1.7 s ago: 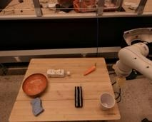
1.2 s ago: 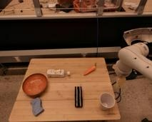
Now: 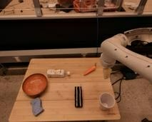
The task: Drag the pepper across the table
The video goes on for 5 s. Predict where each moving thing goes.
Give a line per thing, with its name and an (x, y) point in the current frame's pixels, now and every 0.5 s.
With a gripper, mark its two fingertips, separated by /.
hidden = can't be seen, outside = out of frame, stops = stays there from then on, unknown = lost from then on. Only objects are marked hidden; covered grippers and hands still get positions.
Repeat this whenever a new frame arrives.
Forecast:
robot's right gripper: (105, 78)/(99, 63) (101, 77)/(94, 62) (99, 76)/(91, 62) (98, 75)/(89, 62) (98, 74)/(88, 62) (97, 73)/(87, 62) (97, 73)/(86, 62) (96, 72)/(85, 62) (96, 71)/(84, 62) (97, 71)/(84, 63) (97, 72)/(84, 63)

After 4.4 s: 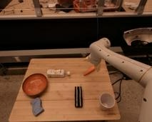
robot's right gripper: (96, 71)/(84, 62) (97, 72)/(84, 63) (97, 72)/(84, 64) (97, 72)/(84, 65) (96, 73)/(83, 66) (94, 73)/(82, 67) (94, 74)/(81, 68) (93, 74)/(81, 69) (93, 74)/(80, 70) stops

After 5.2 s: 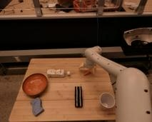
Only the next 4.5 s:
orange pepper: (90, 70) (90, 70) (90, 70) (87, 71) (85, 73) (85, 74) (85, 76) (85, 79) (86, 81) (88, 84)
robot's right gripper: (92, 75)/(79, 70) (91, 75)/(79, 71) (88, 74)/(82, 72) (85, 73)/(84, 73) (84, 75)/(83, 75) (85, 76)/(84, 76) (84, 78)/(83, 78) (85, 80)/(84, 80) (86, 82)/(85, 82) (88, 84)/(87, 84)

